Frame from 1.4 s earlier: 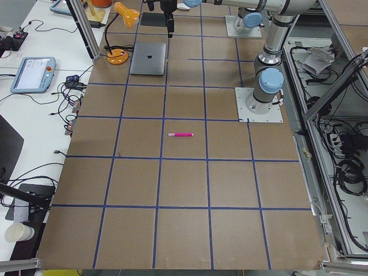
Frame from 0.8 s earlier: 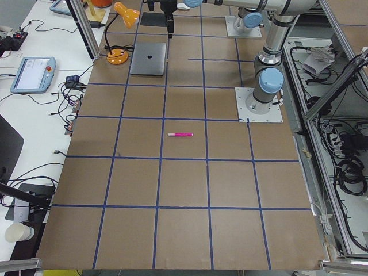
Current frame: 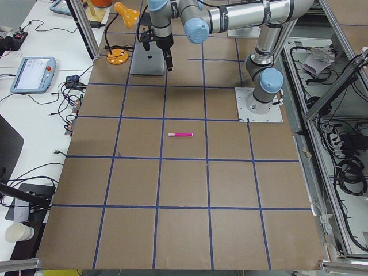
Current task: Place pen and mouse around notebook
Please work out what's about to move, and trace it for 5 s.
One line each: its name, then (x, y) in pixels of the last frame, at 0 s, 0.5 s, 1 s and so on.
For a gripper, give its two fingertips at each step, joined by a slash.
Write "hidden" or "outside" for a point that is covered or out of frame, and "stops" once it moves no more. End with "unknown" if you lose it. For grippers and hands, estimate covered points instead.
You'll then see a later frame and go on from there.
pink pen: (181, 135) (181, 135) (181, 135) (181, 135) (178, 127) (172, 110) (166, 93) (162, 66) (171, 53) (173, 55) (175, 57)
white computer mouse: hidden (183, 7) (183, 7) (183, 7) (183, 7) hidden hidden (159, 7) (155, 16) stops
left gripper: (170, 71)/(170, 68) (171, 90)/(171, 87) (170, 121)/(170, 117) (171, 137)/(171, 133) (171, 130)/(170, 127) (166, 113)/(165, 111) (161, 97)/(160, 94) (159, 70)/(157, 68) (170, 56)/(168, 55) (173, 58)/(170, 57) (176, 59)/(172, 58)
right gripper: outside outside (183, 5)/(183, 2) (183, 7)/(183, 3) (183, 9)/(183, 5) outside outside (159, 10)/(159, 5) (155, 18)/(155, 13) stops

